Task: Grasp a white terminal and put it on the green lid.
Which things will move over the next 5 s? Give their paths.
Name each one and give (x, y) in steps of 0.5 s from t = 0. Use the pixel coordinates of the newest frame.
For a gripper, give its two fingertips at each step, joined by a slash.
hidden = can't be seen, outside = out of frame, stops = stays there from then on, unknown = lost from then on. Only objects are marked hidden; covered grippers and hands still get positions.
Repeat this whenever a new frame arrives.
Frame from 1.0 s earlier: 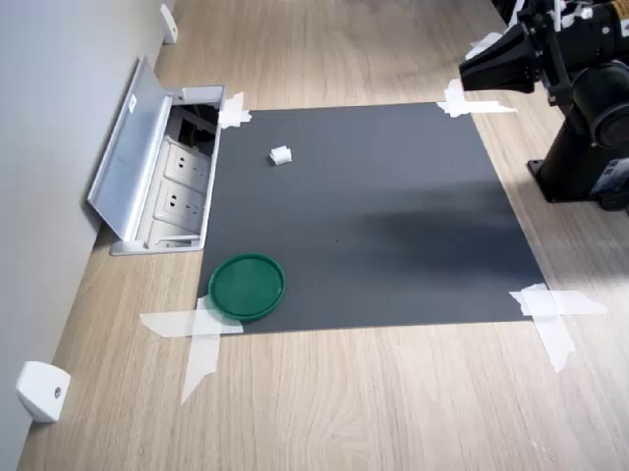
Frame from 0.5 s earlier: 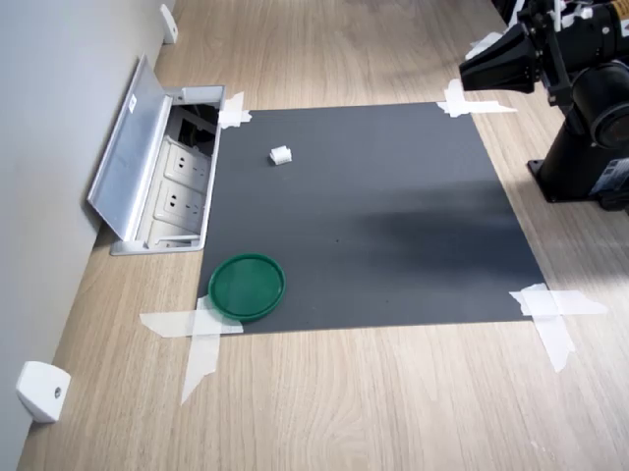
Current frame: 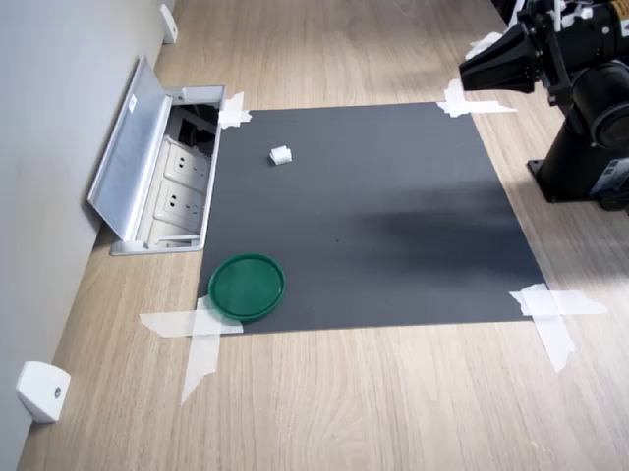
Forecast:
white terminal block: (281, 155) (281, 155) (281, 155) (281, 155) (281, 155) (281, 155) (281, 155) (281, 155) (279, 155) (274, 202) (250, 273)
black robot gripper: (460, 70)/(464, 86) (460, 70)/(464, 86) (455, 68)/(459, 84) (409, 78)/(415, 92) (351, 108)/(359, 119) (317, 111)/(329, 129) (288, 124)/(304, 147) (278, 148)/(295, 171) (277, 150)/(289, 165) (271, 196)/(286, 210) (246, 267)/(261, 282)

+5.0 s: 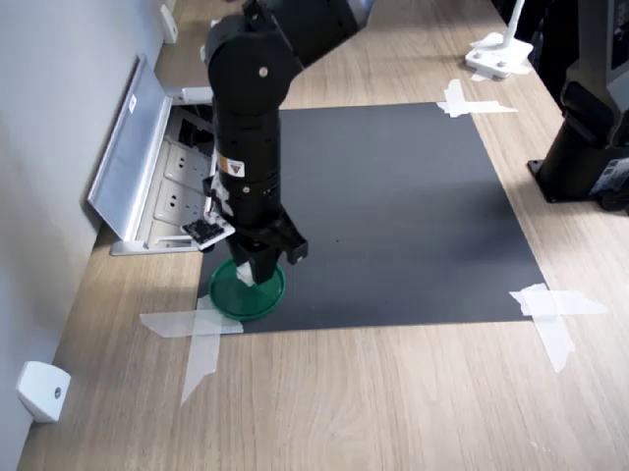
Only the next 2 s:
white terminal block: (250, 273) (241, 277) (249, 283) stops
black robot gripper: (246, 267)/(261, 282) (237, 271)/(254, 287) (228, 249)/(256, 272) (243, 139)/(262, 158) (345, 44)/(353, 60)

